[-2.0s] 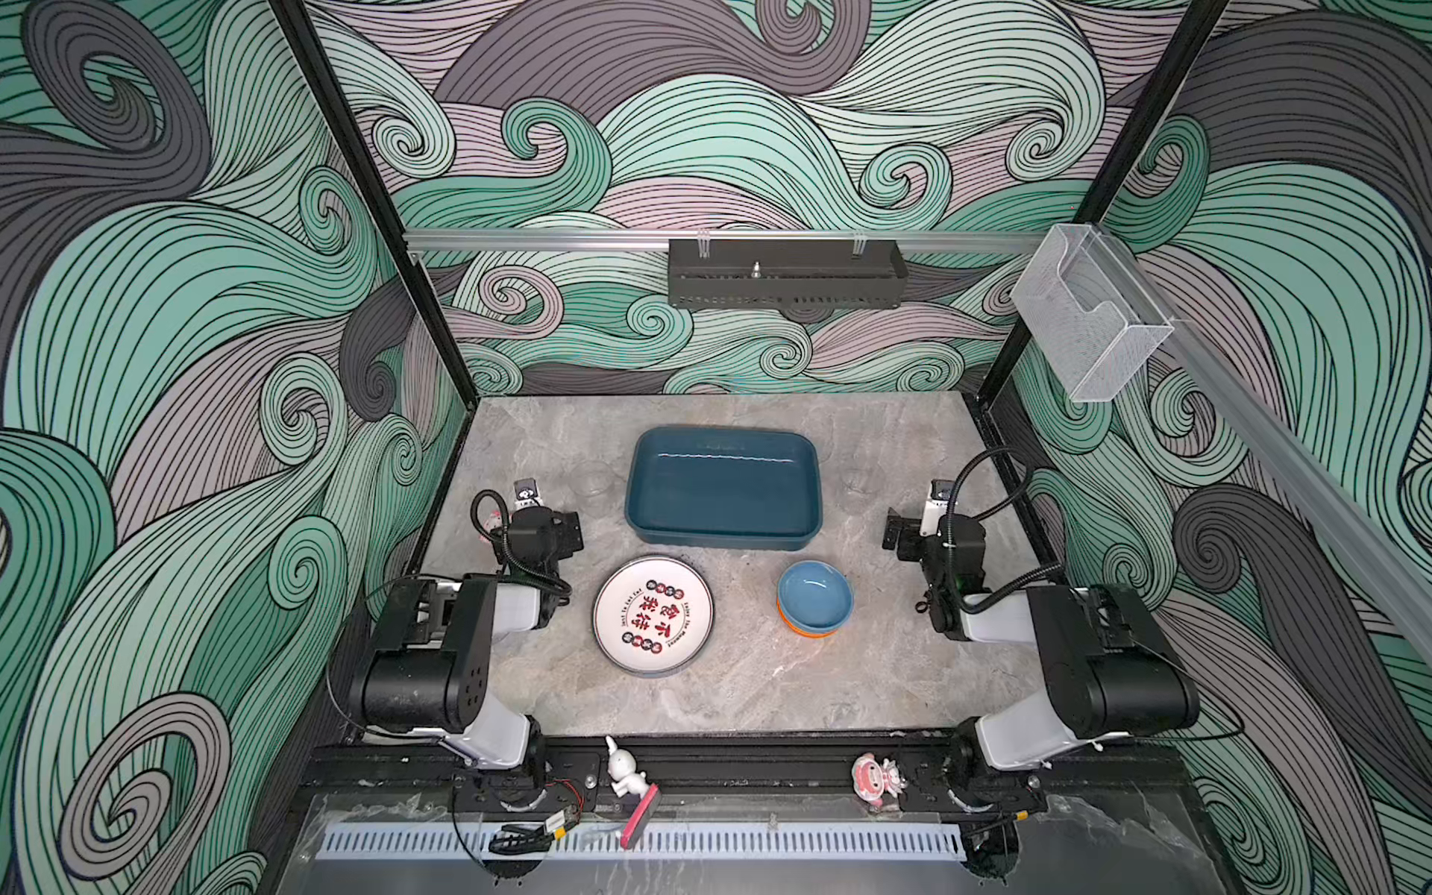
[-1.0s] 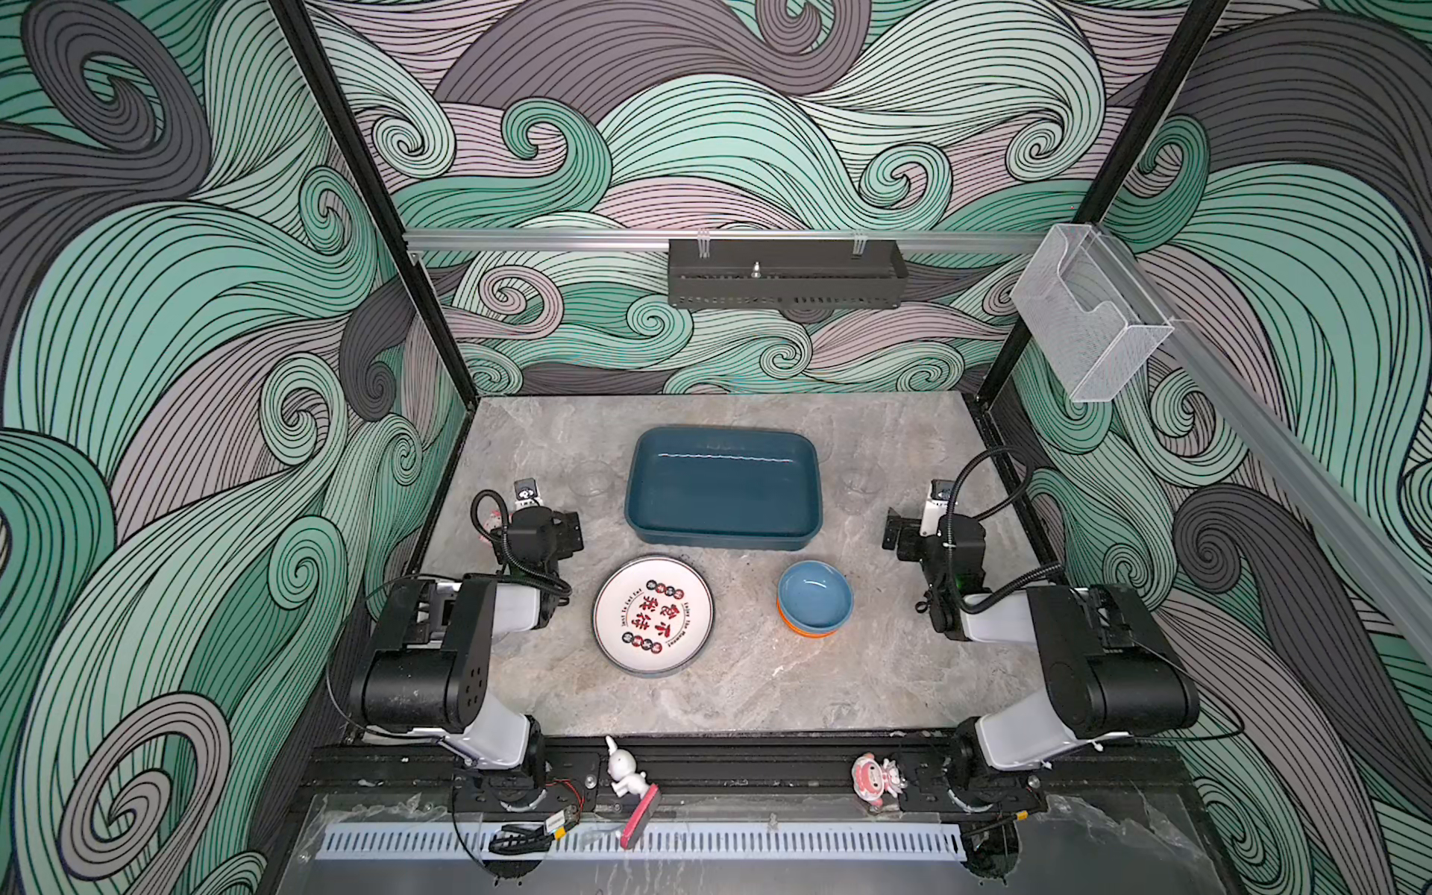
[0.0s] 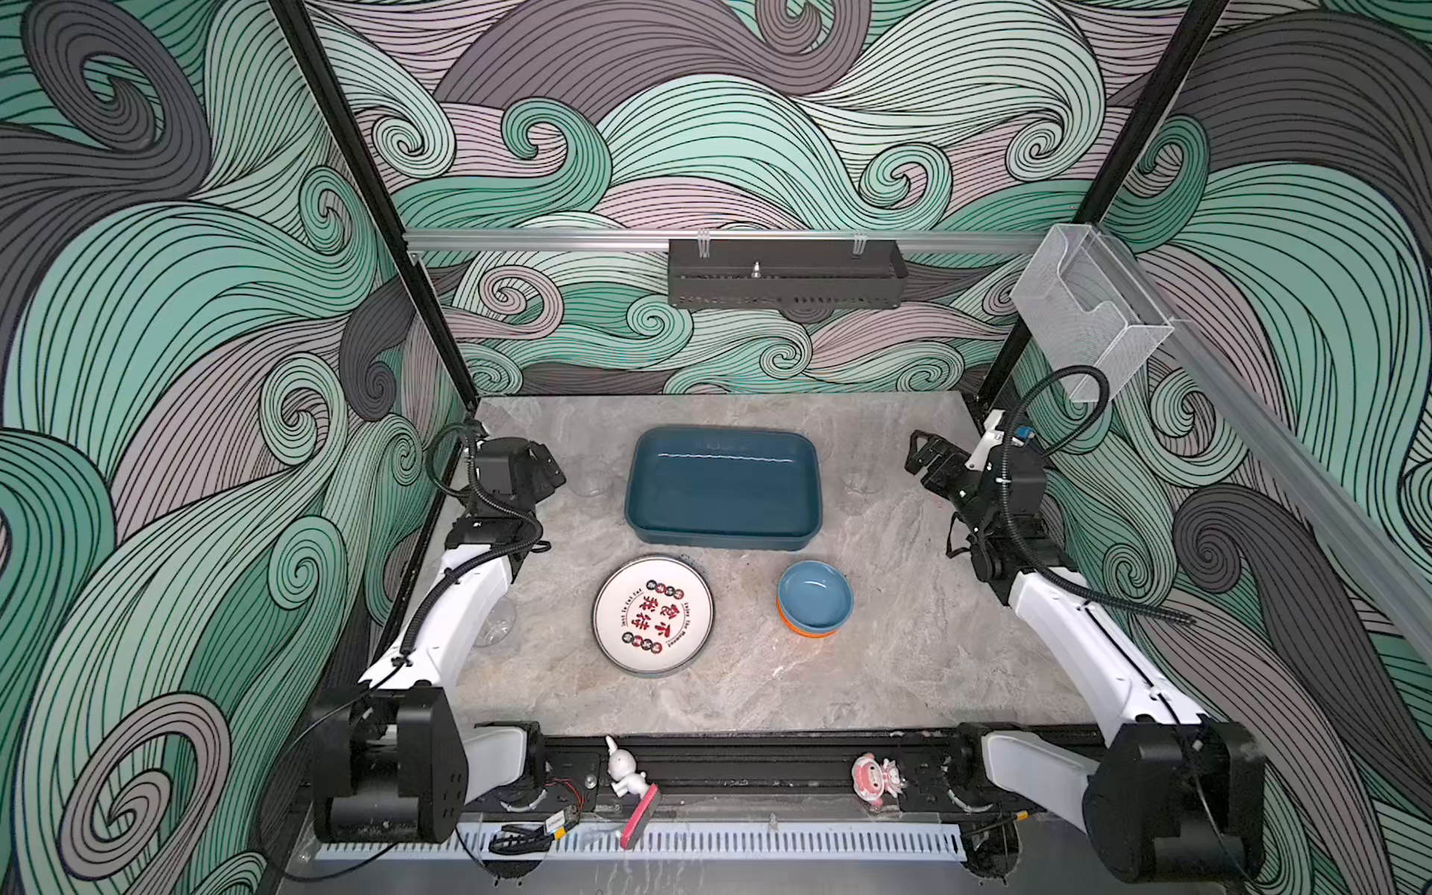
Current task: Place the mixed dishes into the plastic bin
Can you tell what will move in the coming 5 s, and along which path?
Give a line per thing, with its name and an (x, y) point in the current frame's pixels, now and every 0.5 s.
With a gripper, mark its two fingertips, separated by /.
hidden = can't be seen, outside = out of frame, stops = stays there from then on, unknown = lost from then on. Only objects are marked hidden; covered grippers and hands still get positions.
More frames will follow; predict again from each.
robot's left gripper: (485, 481)/(536, 452) (554, 554)/(585, 531) (577, 617)/(601, 592) (583, 629)/(606, 604) (587, 630)/(608, 607) (590, 628)/(609, 607) (591, 628)/(609, 607) (591, 628)/(609, 608) (591, 628)/(608, 609) (590, 635)/(606, 616) (592, 636)/(600, 625)
robot's right gripper: (916, 435)/(959, 459) (819, 459)/(835, 466) (730, 548)/(748, 547) (698, 582)/(719, 575) (696, 591)/(718, 583) (693, 595)/(714, 587) (689, 595)/(711, 587) (692, 595)/(709, 589) (696, 597)/(706, 593) stops

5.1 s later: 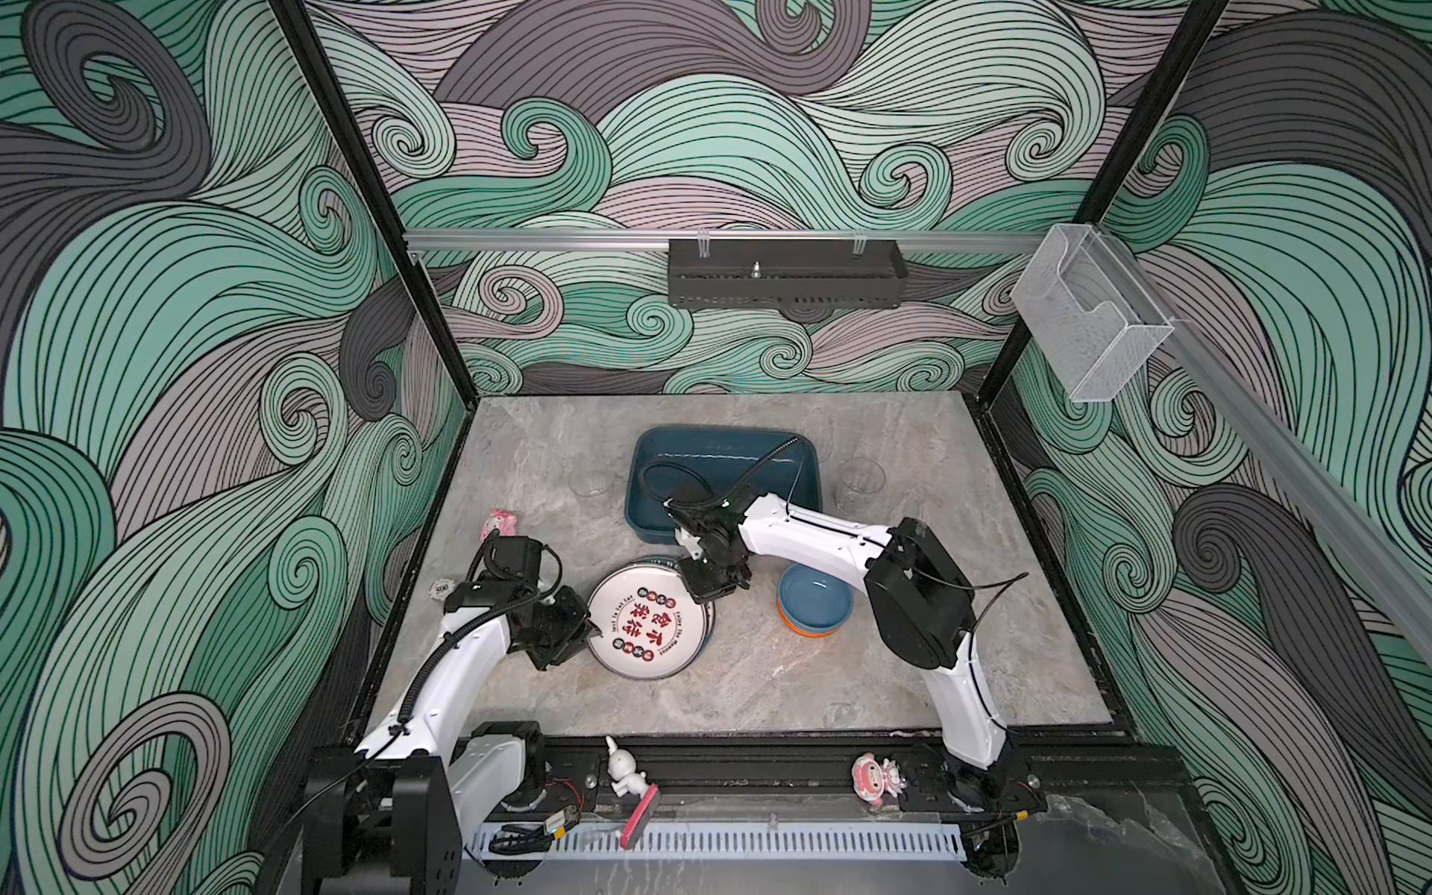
white plate with red characters: (647, 620) (649, 620) (652, 604) (660, 569) (671, 543) (685, 534) (696, 527) (703, 503) (699, 492) stops
robot's left gripper: (592, 635)/(600, 626) (595, 629)/(598, 626) (601, 614)/(601, 613) (605, 584)/(605, 584) (618, 560)/(618, 560) (634, 551)/(634, 550) (631, 551)/(640, 540) (616, 566)/(633, 547) (610, 584)/(628, 564) stops
robot's right gripper: (699, 601)/(703, 600) (699, 599)/(704, 597) (693, 580)/(706, 576) (724, 554)/(742, 553) (731, 531)/(747, 539) (730, 522)/(735, 526) (740, 522)/(741, 523) (750, 499)/(751, 500) (739, 483)/(740, 484) stops

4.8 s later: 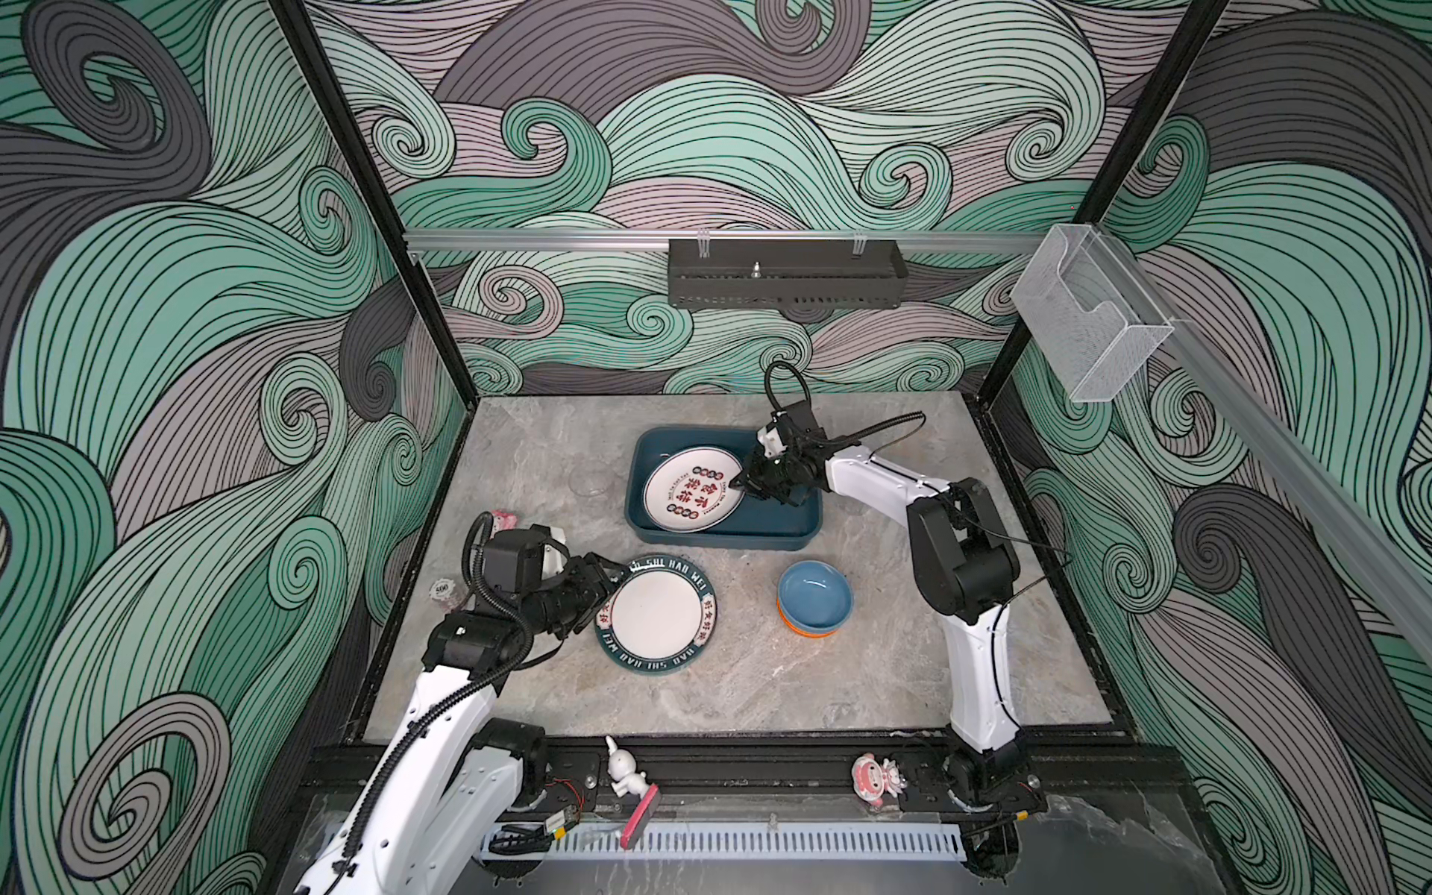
robot's left gripper: (610, 591)/(629, 571) (611, 593)/(630, 572) (611, 594)/(630, 573) (611, 594)/(630, 573) (607, 603)/(626, 581) (594, 610)/(617, 588) (585, 628)/(611, 604) (591, 637)/(617, 614) stops
robot's right gripper: (732, 484)/(733, 485) (731, 491)/(732, 492) (728, 488)/(730, 489) (733, 491)/(744, 498) (749, 479)/(762, 486) (754, 475)/(772, 481) (726, 533)/(746, 533) (706, 575)/(726, 572) (695, 590)/(715, 584) stops

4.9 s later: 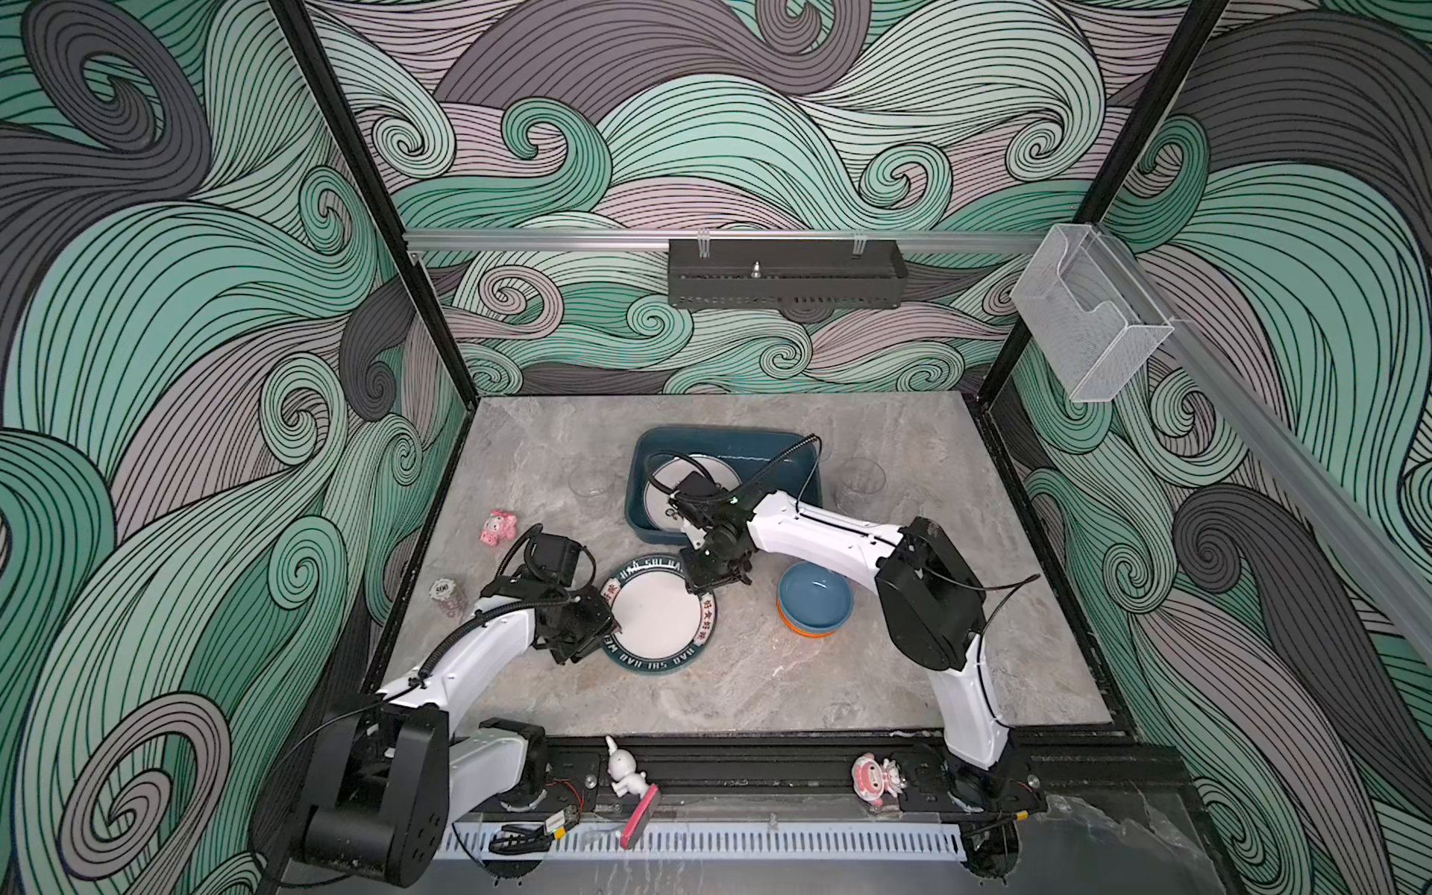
plate with green lettered rim: (656, 613) (654, 615) (650, 617) (647, 619) (644, 620) (647, 614) (646, 607) (646, 590) (665, 565) (678, 548) (680, 544)
robot's left gripper: (601, 638)/(618, 622) (602, 638)/(617, 624) (601, 639)/(615, 626) (600, 642)/(613, 630) (600, 643)/(609, 635) (608, 629)/(610, 626) (604, 623)/(605, 622) (603, 608)/(604, 607) (627, 583)/(628, 582) (637, 565)/(638, 565) (638, 564)/(638, 563)
robot's right gripper: (689, 590)/(709, 583) (687, 589)/(706, 583) (688, 591)/(701, 587) (688, 594)/(698, 590) (687, 595)/(696, 592) (684, 599)/(695, 596) (684, 580)/(699, 575) (709, 559)/(728, 556) (734, 541)/(752, 546) (725, 530)/(736, 536) (725, 531)/(726, 531)

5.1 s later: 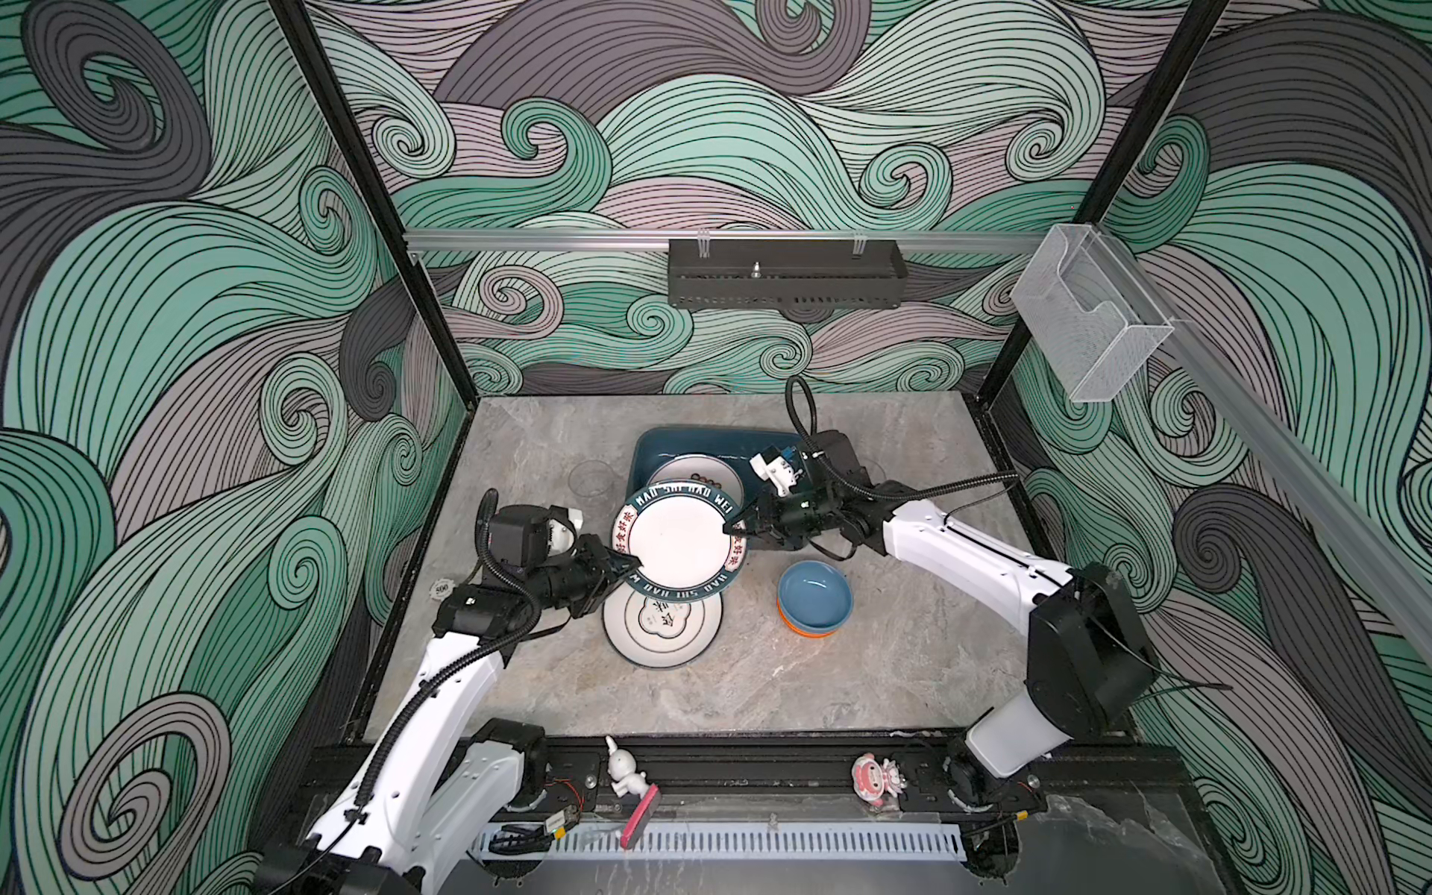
plate with green lettered rim: (680, 544) (696, 539) (716, 515) (718, 499) (714, 493) (712, 491) stops
robot's left gripper: (637, 565)/(639, 561) (629, 571)/(642, 553) (624, 581)/(639, 560) (623, 583)/(639, 561) (622, 588)/(638, 567) (619, 594)/(636, 572) stops
robot's right gripper: (725, 530)/(726, 531) (741, 530)/(743, 531) (760, 507)/(761, 508) (759, 490)/(761, 491) stops

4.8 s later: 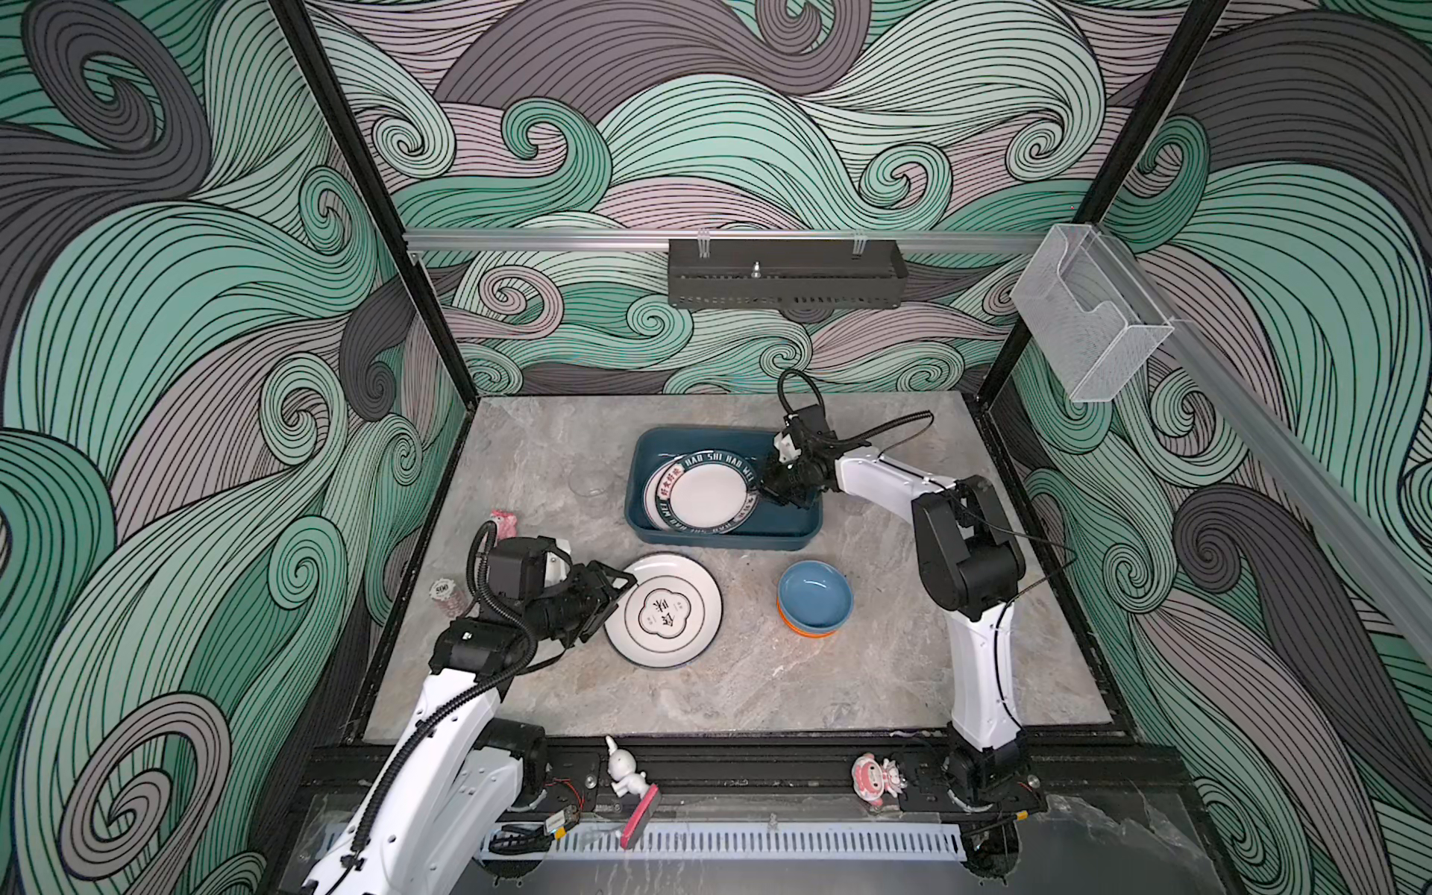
robot's left gripper: (618, 601)/(634, 579) (618, 602)/(634, 580) (615, 602)/(632, 580) (605, 613)/(624, 590) (595, 630)/(618, 606) (599, 640)/(621, 617) (604, 634)/(623, 616) stops
robot's right gripper: (748, 489)/(753, 492) (745, 490)/(752, 494) (749, 489)/(757, 494) (745, 506)/(757, 509) (727, 553)/(742, 551) (713, 579)/(729, 575) (703, 583)/(721, 578) stops

